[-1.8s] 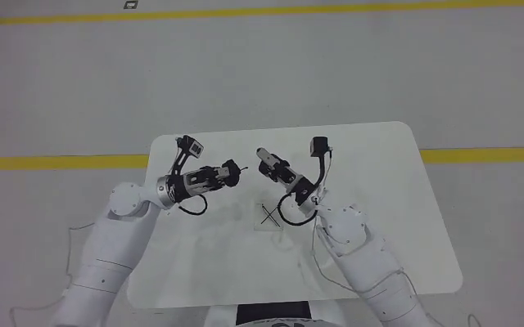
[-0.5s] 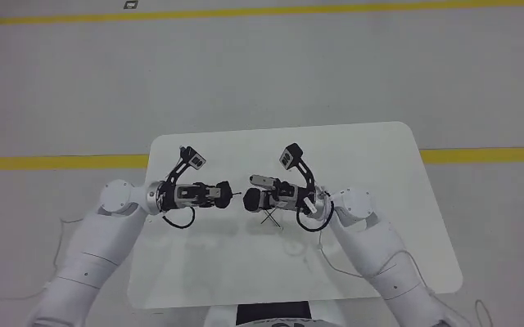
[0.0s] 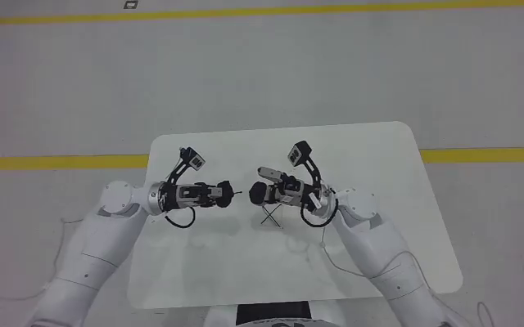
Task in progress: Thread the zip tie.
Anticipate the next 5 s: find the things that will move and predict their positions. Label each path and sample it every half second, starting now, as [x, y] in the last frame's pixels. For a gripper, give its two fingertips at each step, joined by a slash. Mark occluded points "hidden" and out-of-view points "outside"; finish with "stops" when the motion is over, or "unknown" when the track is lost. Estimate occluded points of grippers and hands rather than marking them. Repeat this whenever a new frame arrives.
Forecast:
black zip tie: [228, 195] [228, 195] [228, 195] [228, 195] [228, 195] [228, 195] [229, 193] [232, 189] [235, 180] [235, 176] [234, 184]
robot's left gripper: [232, 194]/[232, 193] [232, 195]/[232, 195] [232, 195]/[232, 195] [232, 195]/[232, 195] [232, 195]/[232, 195] [232, 195]/[232, 195] [232, 195]/[232, 195] [236, 199]/[227, 188] [235, 201]/[221, 185] [238, 201]/[225, 186] [235, 195]/[224, 182]
robot's right gripper: [261, 170]/[250, 195] [251, 178]/[245, 195] [244, 187]/[241, 195] [241, 191]/[241, 192] [241, 191]/[240, 193] [240, 190]/[239, 193] [240, 191]/[240, 192] [243, 185]/[243, 185] [246, 173]/[246, 173] [242, 175]/[242, 175] [246, 181]/[246, 181]

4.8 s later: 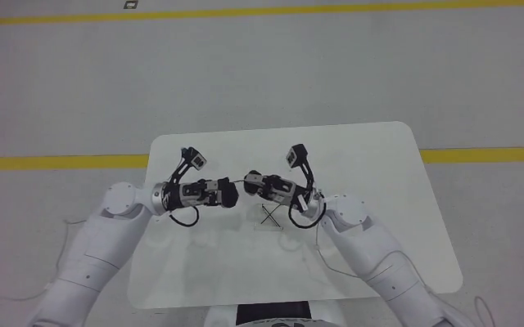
robot's left gripper: [236, 197]/[225, 183] [235, 194]/[225, 182] [236, 196]/[226, 184] [237, 197]/[228, 185] [237, 195]/[228, 184] [238, 195]/[230, 185] [238, 195]/[231, 185] [239, 195]/[235, 188] [239, 194]/[236, 190] stops
robot's right gripper: [244, 178]/[244, 179] [247, 185]/[247, 185] [246, 185]/[246, 185] [245, 184]/[245, 184] [248, 183]/[248, 183] [248, 182]/[248, 183] [245, 185]/[245, 185] [244, 184]/[244, 184] [243, 187]/[243, 187] [241, 189]/[241, 189] [240, 191]/[240, 191]

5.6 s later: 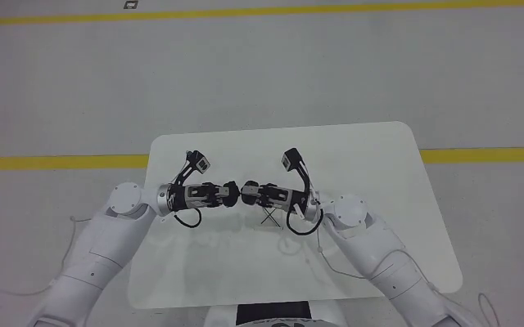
black zip tie: [230, 192] [227, 191] [223, 180] [217, 183] [222, 187] stops
robot's left gripper: [238, 193]/[238, 193] [236, 191]/[236, 190] [232, 178]/[232, 178] [226, 181]/[226, 181] [231, 186]/[231, 186] [231, 192]/[231, 192] stops
robot's right gripper: [241, 190]/[241, 191] [256, 177]/[255, 193] [257, 177]/[255, 193] [257, 177]/[255, 193] [257, 177]/[255, 193] [257, 177]/[255, 193] [257, 177]/[255, 193] [262, 178]/[276, 189] [254, 205]/[285, 201] [251, 211]/[290, 199] [249, 217]/[288, 200]

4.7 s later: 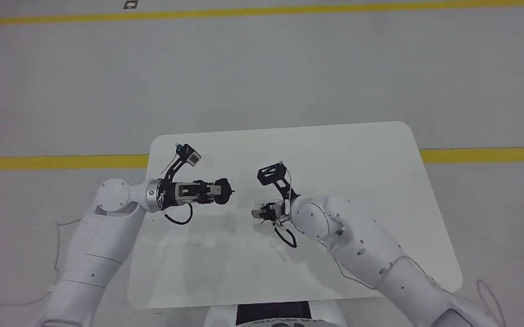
robot's right gripper: [250, 216]/[289, 199] [249, 218]/[288, 198] [251, 224]/[287, 196] [248, 226]/[282, 196] [248, 226]/[282, 196] [256, 218]/[273, 203] [260, 217]/[274, 205] [263, 217]/[272, 209] [265, 218]/[271, 212] stops

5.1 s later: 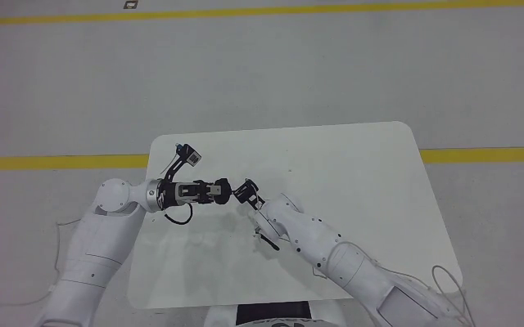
black zip tie: hidden hidden hidden hidden hidden hidden hidden hidden [263, 202] [263, 189] [264, 171]
robot's right gripper: [267, 216]/[269, 214] [267, 213]/[267, 212] [268, 215]/[268, 214] [268, 215]/[272, 212] [267, 215]/[270, 212] [268, 215]/[271, 212] [269, 214]/[269, 214] [266, 211]/[267, 210] [262, 203]/[262, 202] [261, 193]/[261, 193] [263, 167]/[263, 167]

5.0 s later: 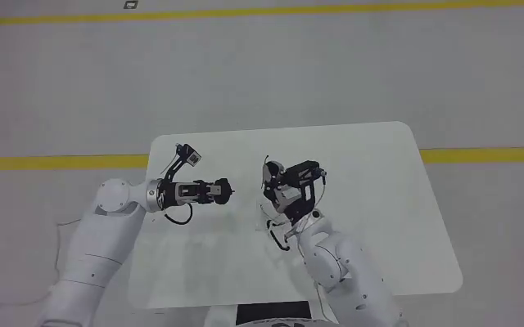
black zip tie: [264, 171] [260, 177] [272, 170] [278, 166] [278, 166] [278, 166] [277, 166] [275, 165] [256, 174] [248, 179] [244, 181]
robot's right gripper: [263, 167]/[263, 167] [259, 172]/[259, 172] [278, 160]/[278, 159] [279, 163]/[279, 163] [279, 163]/[279, 163] [279, 163]/[279, 163] [279, 163]/[279, 163] [276, 163]/[276, 162] [253, 174]/[254, 174] [250, 177]/[250, 176] [234, 186]/[235, 186]

